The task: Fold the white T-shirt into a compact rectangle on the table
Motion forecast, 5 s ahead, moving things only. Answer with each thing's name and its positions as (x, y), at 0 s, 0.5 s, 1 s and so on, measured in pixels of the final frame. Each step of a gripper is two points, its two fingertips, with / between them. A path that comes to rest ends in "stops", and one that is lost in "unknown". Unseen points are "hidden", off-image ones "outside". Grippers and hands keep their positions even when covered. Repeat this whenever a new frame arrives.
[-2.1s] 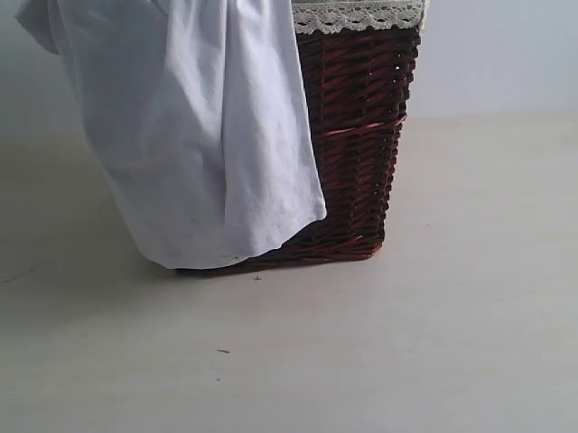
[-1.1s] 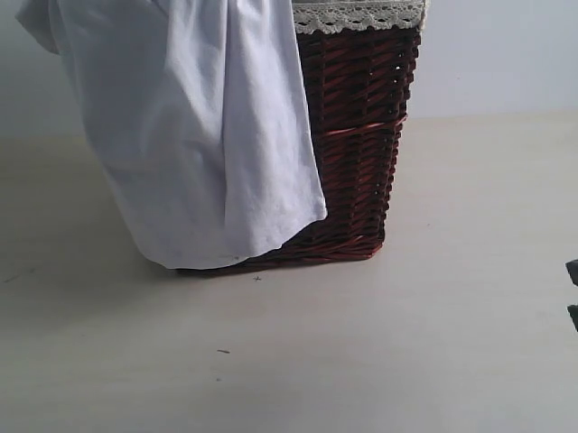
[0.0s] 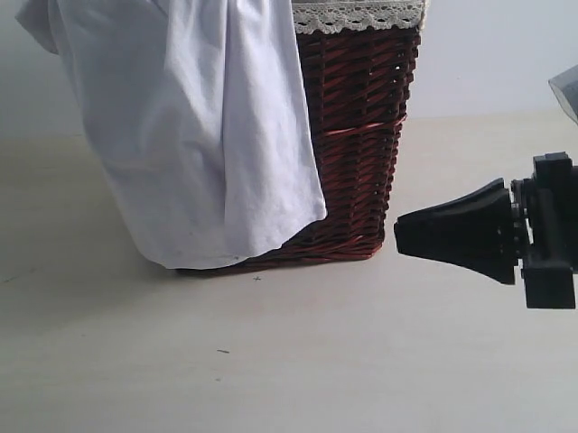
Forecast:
white T-shirt: (193, 122) (193, 122) (192, 117) (189, 110) (186, 102) (248, 44) (294, 42) (359, 199) (214, 225) (221, 245) (349, 290)
robot's right gripper: (399, 238)/(401, 235) (323, 242)/(351, 198) (258, 183)/(280, 157) (246, 106)/(247, 104) outside outside outside outside outside outside outside

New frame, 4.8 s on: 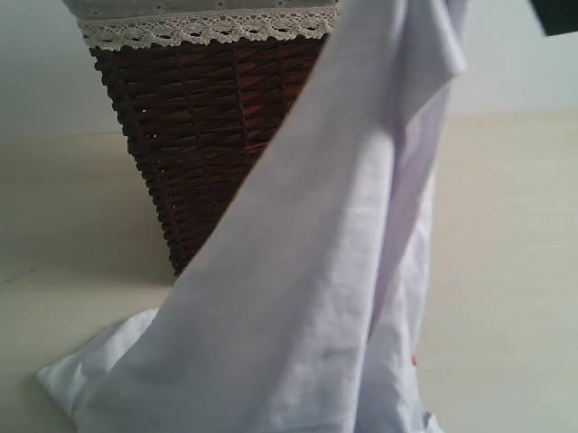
white T-shirt: (294, 275) (432, 311) (439, 299) (416, 322) (383, 332) (381, 344) (379, 356) (373, 350) (382, 341) (407, 329) (432, 316)
robot's right gripper: outside outside (492, 69)/(493, 68) (388, 165)/(388, 164) (287, 371)/(278, 294) (298, 213)/(318, 133) (381, 294)/(391, 210) outside/(443, 368) (459, 431)/(422, 373) (418, 343)/(417, 341) (488, 172)/(490, 171)

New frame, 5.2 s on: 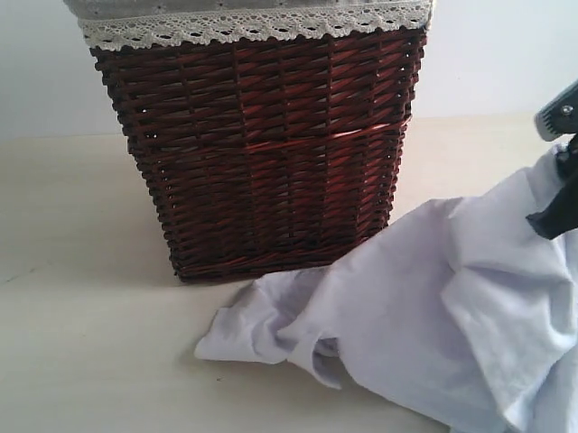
white T-shirt: (443, 311) (461, 311) (461, 312) (446, 320) (410, 337) (382, 350) (371, 356) (373, 356) (382, 352) (404, 339) (408, 334)
robot's right gripper: (560, 161)/(565, 158) (501, 260)/(526, 209) (456, 429)/(448, 355) (475, 375)/(474, 368) (453, 327)/(454, 321) (391, 346)/(392, 339) (411, 357)/(415, 343) (404, 357)/(414, 327) (401, 309)/(402, 307) (527, 178)/(528, 178) (495, 128)/(496, 127)

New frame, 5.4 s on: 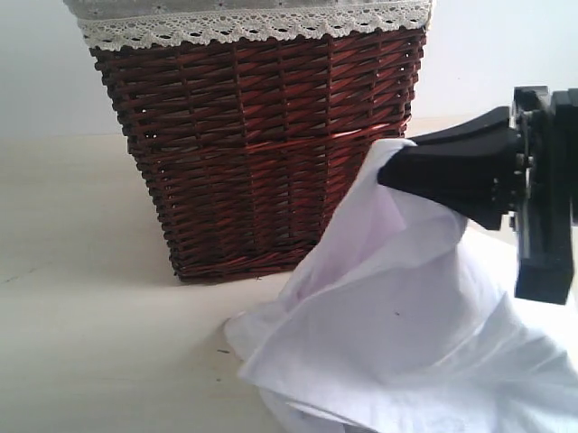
white T-shirt: (411, 329) (391, 345) (370, 361) (370, 361) (375, 361) (375, 352) (379, 356) (379, 356) (379, 354) (416, 286) (460, 310)
robot's left gripper: outside outside outside outside outside outside outside outside outside outside (84, 324)/(84, 324)
robot's right gripper: (376, 161)/(377, 159) (313, 276)/(323, 220) outside/(401, 387) outside/(442, 405) outside/(467, 429) (462, 368)/(462, 365) (444, 324)/(445, 321) (444, 325)/(445, 322) (436, 310)/(437, 308) outside outside

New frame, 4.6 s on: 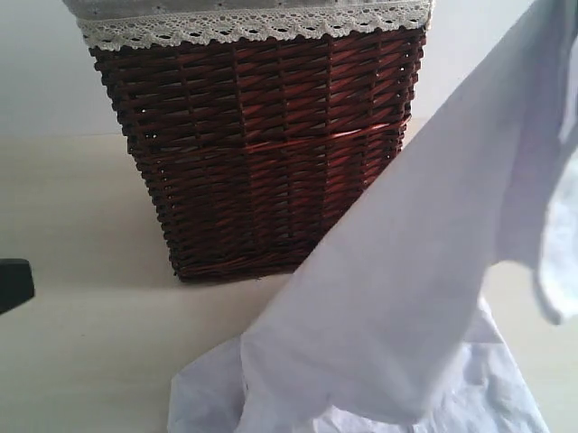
white T-shirt: (424, 271) (459, 314) (456, 332) (443, 354) (443, 354) (443, 354) (443, 354) (444, 350) (446, 346) (436, 350) (433, 352)
robot's left gripper: (47, 285)/(48, 286) (86, 332)/(86, 333) (83, 343)/(83, 343) (72, 309)/(73, 310) (61, 296)/(77, 308) (60, 295)/(76, 306) outside outside outside outside outside

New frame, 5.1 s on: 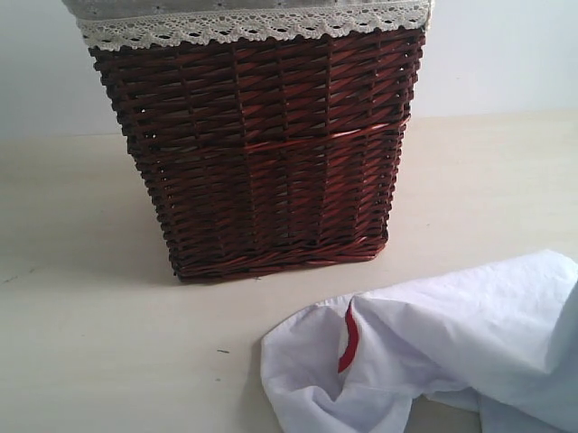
white T-shirt: (433, 352) (443, 345) (435, 355) (435, 355) (435, 355) (435, 355) (435, 355) (435, 355) (435, 356) (429, 357) (415, 359)
dark red wicker basket: (265, 132) (265, 132) (265, 132) (265, 132) (265, 132) (265, 132) (254, 118) (242, 99) stops
robot's right gripper: outside (571, 194)/(574, 192) (459, 429)/(459, 425) (478, 391)/(494, 309) (443, 267)/(471, 227) (320, 256)/(343, 229) (264, 161)/(266, 157) (204, 135)/(206, 131) (306, 343)/(306, 339) (286, 381)/(286, 376) (191, 373)/(192, 368)

